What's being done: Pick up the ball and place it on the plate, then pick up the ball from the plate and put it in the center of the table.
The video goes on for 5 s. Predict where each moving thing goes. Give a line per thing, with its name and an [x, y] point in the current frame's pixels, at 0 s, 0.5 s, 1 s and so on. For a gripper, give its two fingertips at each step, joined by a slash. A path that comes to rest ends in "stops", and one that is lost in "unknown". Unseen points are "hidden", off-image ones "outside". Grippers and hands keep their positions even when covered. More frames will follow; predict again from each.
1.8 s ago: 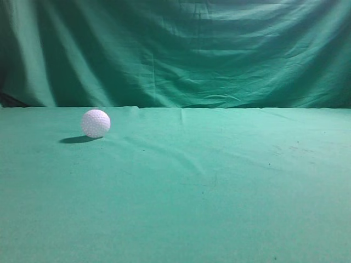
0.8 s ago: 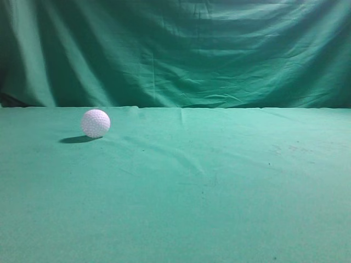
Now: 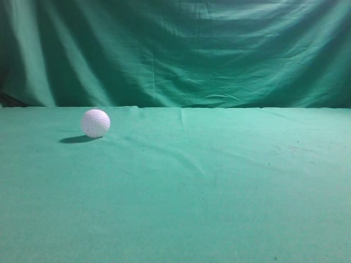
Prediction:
white dimpled ball: [95, 123] [95, 123] [95, 123] [95, 123] [95, 123] [94, 120] [94, 101] [54, 30] hidden hidden hidden
left gripper: outside outside outside [74, 96]/[97, 92] [74, 124]/[114, 120] [83, 126]/[112, 124] [88, 110]/[112, 107] outside outside outside outside

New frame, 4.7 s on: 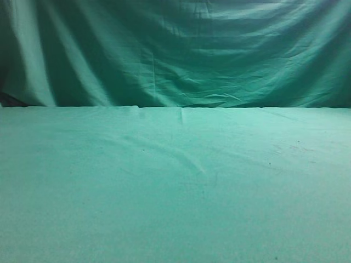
white dimpled ball: hidden hidden hidden hidden hidden hidden hidden [34, 145] [135, 154] [239, 163] [295, 163]

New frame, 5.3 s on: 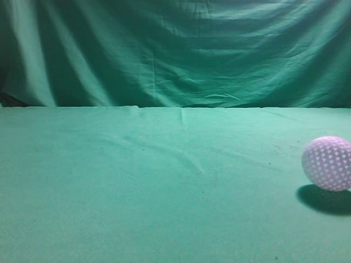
white dimpled ball: [330, 163] [338, 160] [331, 156] [333, 155] [337, 153] [261, 93] [173, 64] [130, 120] [131, 122] [133, 122] [134, 122]
right gripper: outside [344, 28]/[350, 30] [336, 82]/[350, 81] [319, 141]/[350, 132] [319, 159]/[350, 149] [244, 96]/[273, 95] [157, 65]/[185, 69] [115, 124]/[141, 123] [112, 120]/[143, 118] outside outside

